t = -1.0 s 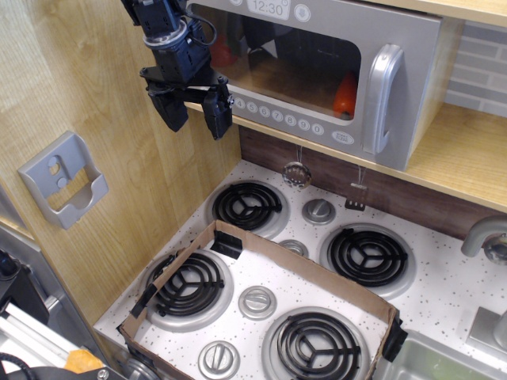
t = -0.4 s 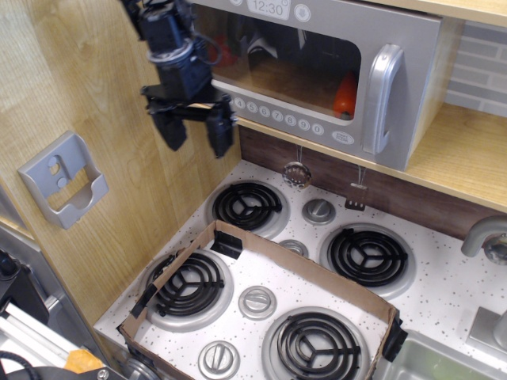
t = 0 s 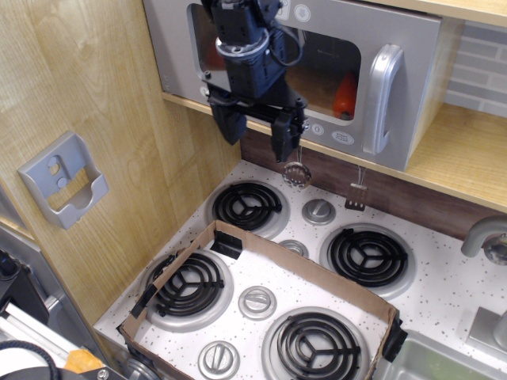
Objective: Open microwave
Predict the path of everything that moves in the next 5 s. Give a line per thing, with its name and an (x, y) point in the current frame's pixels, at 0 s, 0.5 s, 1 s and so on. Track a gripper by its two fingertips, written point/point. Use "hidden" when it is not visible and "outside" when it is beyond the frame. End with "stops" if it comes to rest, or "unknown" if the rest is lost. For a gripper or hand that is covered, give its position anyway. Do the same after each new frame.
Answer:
grey microwave door: (283, 63) (283, 63) (283, 63) (283, 63) (283, 63) (274, 73) (257, 90) (250, 94) (249, 95) (249, 95) (245, 97)
black robot gripper: (232, 143)/(281, 161) (280, 136)/(335, 160) (322, 104)/(380, 127) (342, 88)/(397, 106) (356, 95)/(390, 103) (332, 122)/(371, 129) (273, 172)/(345, 179) (306, 248)/(386, 246) (385, 257)/(470, 268) (393, 193)/(461, 215) (326, 170)/(388, 195)

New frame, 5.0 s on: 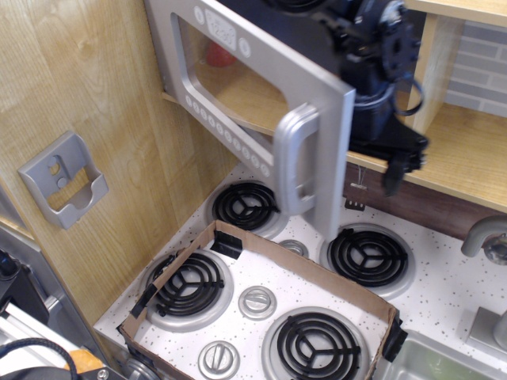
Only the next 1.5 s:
grey microwave door: (245, 97) (192, 121) (116, 138) (97, 136)
black robot gripper: (326, 170)/(388, 195) (256, 207)/(316, 225) (170, 228)/(223, 245) (164, 218)/(217, 235)

